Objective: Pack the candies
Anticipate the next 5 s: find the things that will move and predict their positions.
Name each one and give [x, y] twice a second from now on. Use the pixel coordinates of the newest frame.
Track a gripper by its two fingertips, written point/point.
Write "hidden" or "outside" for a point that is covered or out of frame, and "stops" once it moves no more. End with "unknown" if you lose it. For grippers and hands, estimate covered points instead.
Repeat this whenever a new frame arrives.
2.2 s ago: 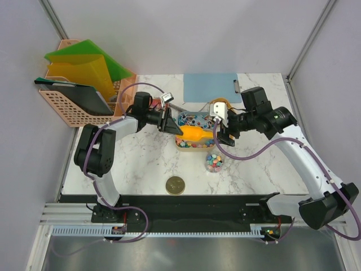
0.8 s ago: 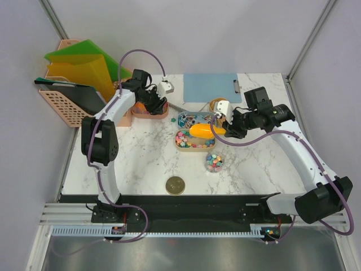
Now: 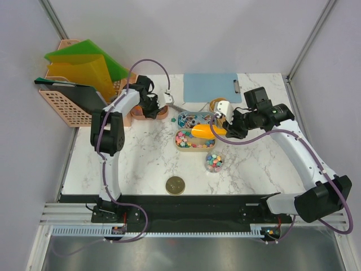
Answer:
orange plastic scoop: [212, 132] [212, 132] [218, 129] [233, 126] [244, 124] [252, 119] [235, 122] [231, 121] [232, 122] [232, 125] [230, 125]
pink tray of gummy candies: [149, 111] [148, 124] [159, 139] [181, 136] [195, 134] [199, 134] [200, 134] [200, 134] [202, 134] [206, 134] [207, 134]
beige tray of star candies: [195, 141] [195, 141] [202, 141] [222, 143] [235, 144] [239, 144] [239, 144] [239, 144] [241, 144] [246, 145] [247, 146]
robot's left gripper: [155, 117]/[155, 118] [156, 130]/[156, 130] [165, 151]/[165, 151] [186, 145]/[186, 145] [204, 143]/[204, 143] [198, 131]/[197, 136] [172, 138]/[172, 138] [178, 136]/[178, 136] [183, 137]/[183, 137] [186, 140]/[186, 140] [187, 142]/[187, 142]
robot's right gripper: [226, 134]/[227, 130] [226, 135]/[226, 131] [226, 130]/[228, 126] [236, 129]/[237, 125] [256, 131]/[258, 127] [259, 121]/[260, 117] [241, 126]/[241, 122] [236, 122]/[236, 118] [238, 122]/[238, 118] stops

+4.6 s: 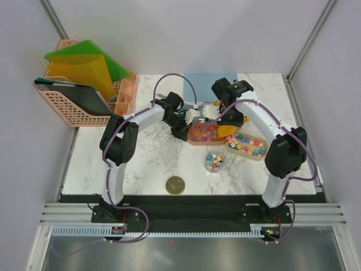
orange plastic scoop: [232, 126] [230, 125] [228, 129] [227, 133] [225, 134] [222, 135] [218, 136] stops
robot's right gripper: [239, 125]/[239, 121] [239, 124]/[238, 120] [238, 128]/[237, 124] [239, 134]/[238, 130] [235, 133]/[235, 129] [232, 135]/[232, 132] [230, 137]/[230, 134] [230, 140]/[230, 137] [229, 142]/[230, 137] stops

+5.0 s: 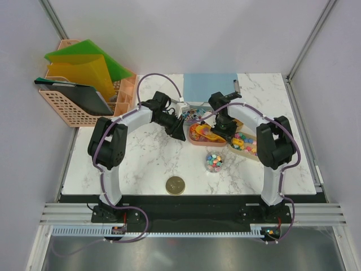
orange plastic scoop: [218, 136] [222, 134] [236, 145] [236, 153] [236, 149] [237, 147] [240, 144] [253, 124] [263, 107] [258, 107] hidden
robot's left gripper: [184, 138]/[185, 140] [177, 132]/[180, 136] [156, 116]/[169, 126] [147, 112]/[162, 120] [144, 110]/[160, 117] [143, 108]/[160, 115] [143, 106]/[160, 113] [150, 98]/[167, 106] [154, 99]/[170, 107] [159, 102]/[173, 112] [148, 125]/[159, 139]
robot's right gripper: [230, 142]/[232, 139] [236, 140]/[237, 137] [254, 148]/[253, 143] [257, 149]/[256, 145] [256, 140]/[254, 136] [255, 137]/[253, 133] [257, 136]/[255, 133] [279, 120]/[281, 116] [266, 117]/[270, 116] [262, 119]/[273, 115] [225, 141]/[223, 122]

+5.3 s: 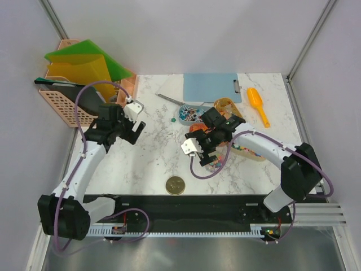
round gold lid: [175, 185] [175, 185] [175, 188] [173, 189] [176, 177] [182, 162] [217, 152] [216, 157] stops
robot's left gripper: [124, 123]/[139, 134] [117, 124]/[135, 132] [118, 126]/[135, 133] [120, 128]/[137, 136] [121, 128]/[138, 136] [124, 129]/[140, 136] [149, 136]/[161, 147] [160, 131]/[170, 144] stops
robot's right gripper: [201, 162]/[191, 144] [186, 187]/[172, 174] [186, 191]/[171, 179] [183, 192]/[169, 180] [180, 192]/[167, 180] [188, 168]/[181, 154] [223, 155]/[222, 138] [222, 164]/[221, 148] [220, 164]/[218, 148] stops

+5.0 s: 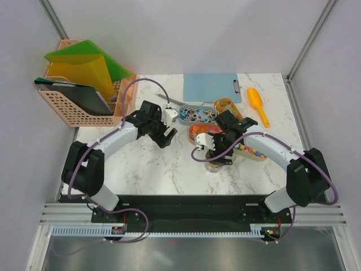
robot's left gripper: [159, 131]/[170, 144] [159, 132]/[170, 144] [159, 132]/[170, 144] [159, 132]/[170, 144] [159, 132]/[170, 144] [160, 133]/[171, 145] [159, 136]/[169, 148] [184, 152]/[189, 170] [193, 160]/[199, 178] [215, 156]/[219, 174] [219, 157]/[222, 174]
robot's right gripper: [219, 165]/[217, 148] [222, 167]/[219, 150] [220, 168]/[216, 152] [219, 169]/[216, 151] [227, 168]/[225, 149] [214, 163]/[214, 163] [217, 161]/[217, 161] [220, 155]/[220, 150] [239, 135]/[249, 118] [243, 142]/[251, 126] [241, 159]/[239, 141]

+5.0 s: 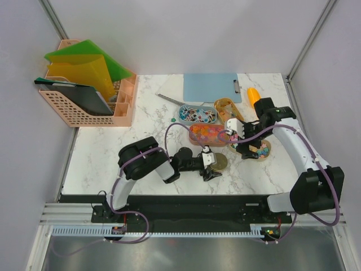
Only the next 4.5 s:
robot's right gripper: [242, 158]/[241, 139] [231, 164]/[225, 147] [229, 165]/[222, 148] [236, 180]/[229, 163] [235, 172]/[230, 153] [226, 166]/[222, 149] [235, 180]/[230, 162] [236, 173]/[234, 155] [227, 162]/[224, 147] [229, 168]/[224, 152]

